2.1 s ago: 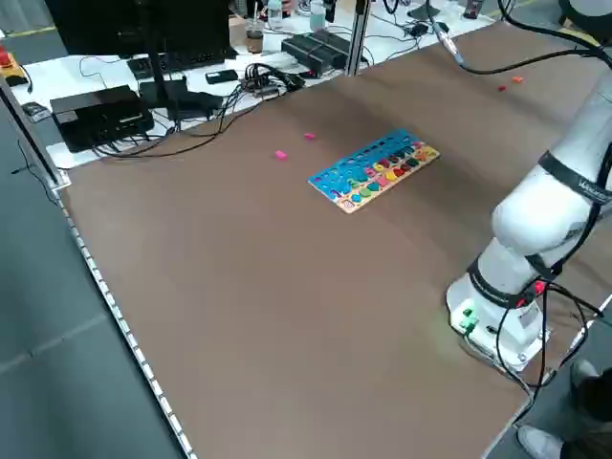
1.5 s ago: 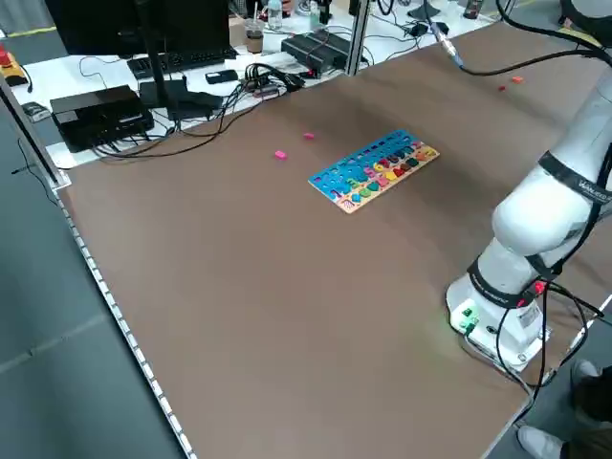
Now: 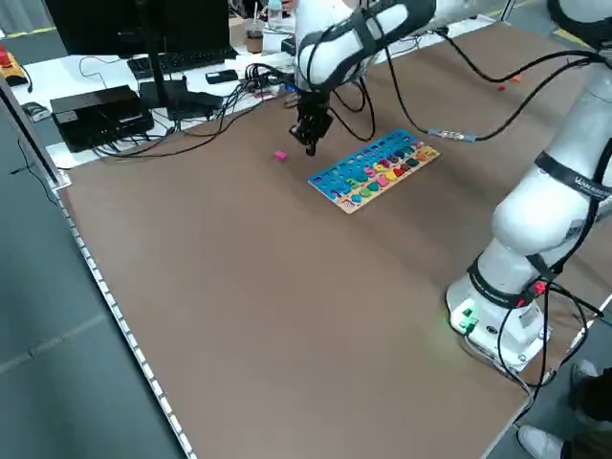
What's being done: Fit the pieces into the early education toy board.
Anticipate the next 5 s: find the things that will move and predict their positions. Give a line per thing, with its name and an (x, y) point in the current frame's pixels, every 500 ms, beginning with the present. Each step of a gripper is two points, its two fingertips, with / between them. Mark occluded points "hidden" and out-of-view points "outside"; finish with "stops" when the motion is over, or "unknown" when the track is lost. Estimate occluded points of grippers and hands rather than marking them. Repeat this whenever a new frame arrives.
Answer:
blue and wooden toy board: (374, 169) (374, 169) (374, 169) (374, 169) (375, 169) (382, 165) (389, 161) (396, 157) (403, 153) (410, 149) (416, 145)
robot's left gripper: (311, 153)/(310, 153) (310, 174)/(310, 174) (317, 188)/(316, 188) (321, 199)/(321, 199) (327, 197)/(326, 198) (331, 195)/(330, 195) (341, 190)/(340, 190) (355, 183)/(354, 183) (368, 174)/(367, 175) (375, 167)/(374, 167) (378, 166)/(377, 167)

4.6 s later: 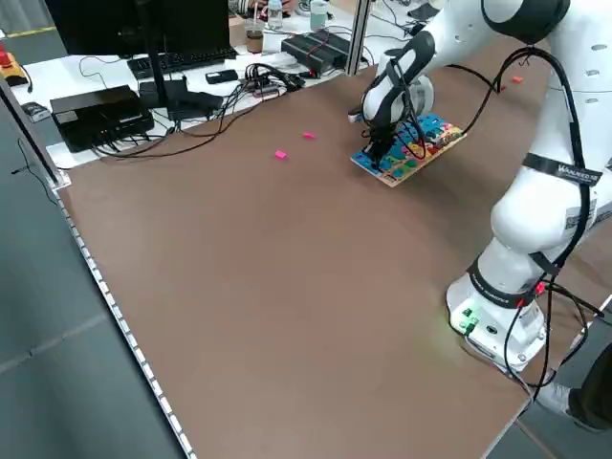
blue and wooden toy board: (411, 148) (418, 144) (424, 139) (430, 134) (436, 127) (442, 125) (449, 123) (453, 122) (456, 121) stops
robot's left gripper: (374, 167)/(374, 167) (380, 165)/(379, 166) (389, 159)/(389, 160) (397, 150)/(397, 150) (403, 142)/(403, 142) (409, 139)/(408, 139) (417, 138)/(417, 138) (425, 137)/(425, 138) (430, 136)/(430, 137) (432, 134)/(432, 134) (416, 99)/(413, 100)
robot's right gripper: outside outside outside outside outside outside outside outside (555, 6)/(549, 10) (544, 34)/(538, 39) (534, 57)/(529, 63)

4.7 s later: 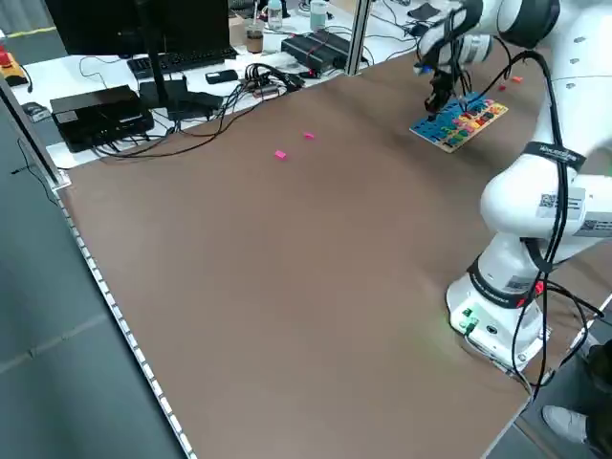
robot's left gripper: (430, 121)/(429, 122) (399, 86)/(393, 92) (364, 71)/(352, 84) (326, 75)/(309, 88) (297, 103)/(280, 113) (288, 125)/(272, 134) (279, 142)/(269, 148) (279, 144)/(269, 150) (282, 149)/(273, 155) stops
robot's right gripper: (541, 42)/(536, 48) (530, 63)/(524, 69) (523, 68)/(518, 74) (520, 75)/(515, 80) (519, 76)/(515, 80) (519, 76)/(515, 80) (518, 77)/(515, 80) (513, 60)/(511, 62) (503, 63)/(499, 65) (492, 75)/(489, 77) (487, 91)/(483, 93)

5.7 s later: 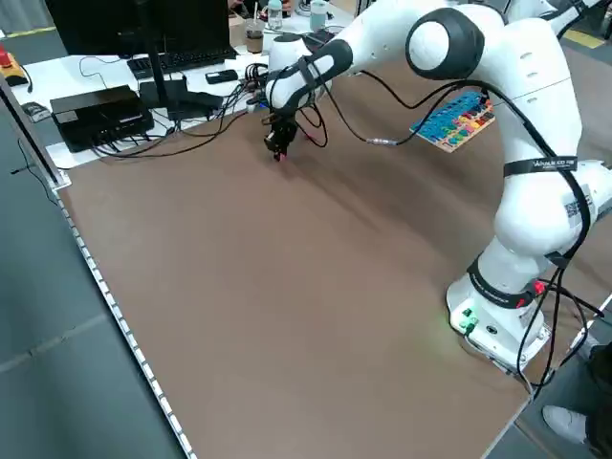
small pink piece: (281, 156) (280, 146) (318, 136) (366, 125) (413, 114) (423, 114) (433, 114) (443, 120) (453, 129) (456, 133) (457, 135)
small orange piece: (485, 101) (484, 105) (484, 105) (483, 104) (483, 103) (483, 104) (483, 104) (487, 105) (493, 106) stops
robot's left gripper: (281, 154)/(276, 157) (280, 148)/(275, 151) (313, 122)/(308, 126) (373, 110)/(369, 114) (413, 112)/(410, 115) (432, 115)/(429, 119) (434, 112)/(432, 116) (447, 119)/(444, 123) (456, 128)/(453, 131) (457, 131)/(454, 135) (459, 135)/(456, 139)

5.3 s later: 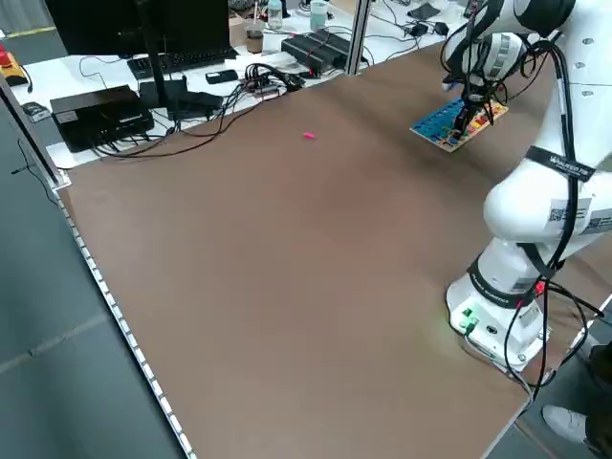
robot's right gripper: (486, 102)/(481, 106) (490, 83)/(484, 86) (506, 50)/(496, 53) (506, 62)/(498, 64) (506, 73)/(497, 76) (506, 80)/(498, 83) (506, 83)/(498, 85) stops

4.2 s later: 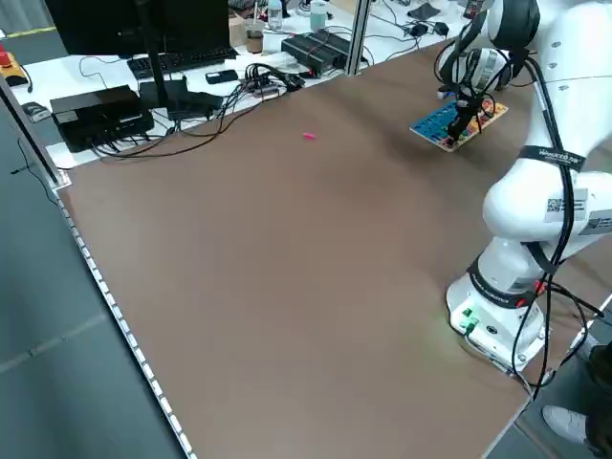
robot's left gripper: (452, 141)/(449, 144) (452, 143)/(449, 145) (452, 142)/(448, 145) (452, 142)/(448, 144) (450, 142)/(447, 145) (451, 143)/(448, 145) (451, 143)/(448, 146) (451, 143)/(448, 146) (451, 142)/(446, 146) (451, 141)/(446, 145) (449, 124)/(444, 128)

